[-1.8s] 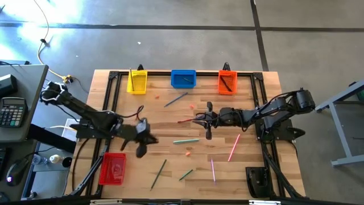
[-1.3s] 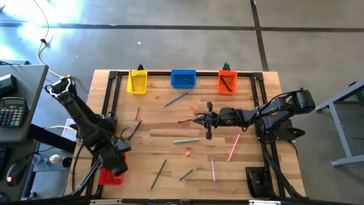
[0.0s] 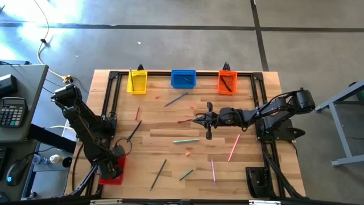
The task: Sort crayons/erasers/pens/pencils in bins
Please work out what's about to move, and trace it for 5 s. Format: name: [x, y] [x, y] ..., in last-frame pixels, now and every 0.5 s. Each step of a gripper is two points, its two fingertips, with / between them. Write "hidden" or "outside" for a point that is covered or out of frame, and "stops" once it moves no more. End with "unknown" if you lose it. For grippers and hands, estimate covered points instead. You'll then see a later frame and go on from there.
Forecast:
mint green pen: [186, 141] [186, 141] [186, 141] [186, 141] [186, 141] [186, 141] [186, 141] [186, 141] [186, 140] [189, 133] [196, 118]
robot's left gripper: [114, 164]/[114, 164] [112, 163]/[113, 166] [108, 171]/[108, 174] [146, 175]/[146, 175] [171, 143]/[171, 143] [170, 125]/[170, 125] [168, 118]/[168, 118] [168, 113]/[168, 113] [168, 113]/[168, 113] [168, 113]/[168, 113] [165, 111]/[165, 111]
robot's right gripper: [193, 121]/[193, 121] [193, 121]/[193, 121] [193, 121]/[193, 121] [192, 121]/[192, 121] [192, 124]/[192, 124] [194, 124]/[194, 123] [195, 130]/[196, 124] [195, 141]/[195, 136] [196, 140]/[196, 138] [197, 138]/[197, 137] [198, 124]/[198, 123]

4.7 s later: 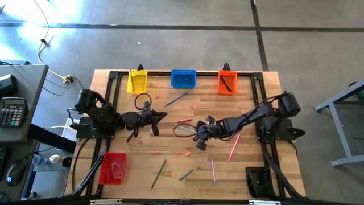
mint green pen: [189, 130] [200, 109] [224, 79] hidden hidden hidden hidden [226, 84] stops
robot's left gripper: [167, 113]/[167, 113] [165, 111]/[165, 111] [165, 111]/[165, 111] [165, 111]/[165, 111] [165, 111]/[165, 111] [165, 111]/[165, 111] [165, 111]/[165, 111] [165, 111]/[165, 111] [171, 119]/[171, 119] [175, 125]/[175, 125] [153, 142]/[153, 142]
robot's right gripper: [196, 134]/[196, 133] [206, 111]/[206, 110] [233, 86]/[234, 86] [236, 86]/[236, 86] [234, 87]/[235, 87] [231, 89]/[231, 89] [230, 89]/[232, 88] [222, 87]/[222, 86] [208, 100]/[208, 100] [207, 103]/[207, 103] [206, 104]/[206, 104]

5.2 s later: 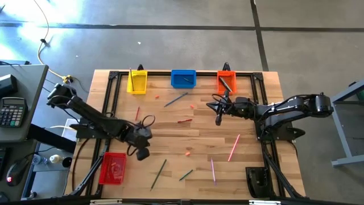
robot's left gripper: [149, 145]/[149, 145] [149, 160]/[149, 160] [158, 171]/[158, 172] [159, 175]/[161, 177] [161, 175]/[164, 177] [159, 174]/[162, 176] [159, 177]/[160, 178] [155, 174]/[159, 178] [150, 174]/[154, 177] [152, 179]/[153, 180] [155, 181]/[155, 181]

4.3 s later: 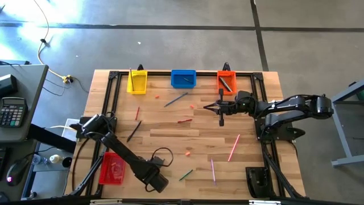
robot's left gripper: [151, 177]/[153, 179] [153, 182]/[154, 182] [156, 180]/[156, 180] [161, 175]/[161, 175] [161, 168]/[161, 168] [162, 142]/[162, 143] [156, 144]/[159, 149] [156, 144]/[159, 148] [147, 146]/[151, 149] [150, 151]/[151, 152] [153, 151]/[153, 151]

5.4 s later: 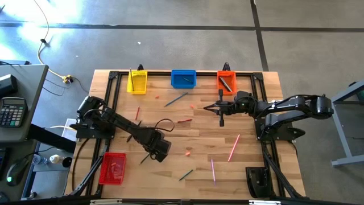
dark green pencil: [150, 153] [150, 131] [149, 102] [141, 79] [136, 67] [135, 74] [134, 78] stops
robot's left gripper: [153, 149]/[153, 150] [152, 128]/[152, 128] [150, 98]/[150, 98] [142, 75]/[142, 75] [136, 65]/[136, 65] [135, 72]/[135, 72] [134, 76]/[136, 77] [134, 72]/[138, 73] [168, 82]/[168, 82] [179, 104]/[179, 104] [182, 118]/[182, 118]
robot's right gripper: [204, 108]/[204, 108] [204, 108]/[204, 108] [204, 109]/[204, 109] [204, 109]/[204, 109] [204, 110]/[204, 110] [204, 109]/[204, 109] [204, 108]/[203, 108] [205, 111]/[205, 111] [208, 107]/[208, 107] [210, 105]/[210, 105] [202, 110]/[202, 110]

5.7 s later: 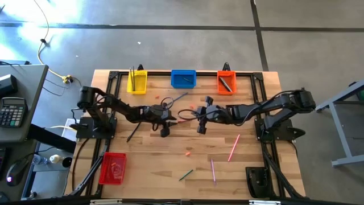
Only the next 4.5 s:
red crayon: [185, 121] [185, 121] [184, 120] [184, 120] [185, 120] [186, 120] [186, 120] [186, 106] [185, 84] [185, 80]
robot's left gripper: [177, 119]/[177, 123] [179, 119]/[180, 122] [179, 121]/[179, 121] [179, 120]/[179, 120] [181, 120]/[181, 120] [181, 120]/[181, 120] [181, 117]/[182, 119] [173, 107]/[174, 112] [169, 108]/[170, 112] [169, 108]/[169, 112]
robot's right gripper: [192, 113]/[192, 113] [192, 113]/[192, 113] [192, 114]/[192, 114] [195, 119]/[195, 119] [191, 123]/[192, 117] [191, 121]/[191, 119] [191, 121]/[191, 120] [190, 113]/[190, 112] [189, 81]/[190, 80] [188, 82]/[188, 81]

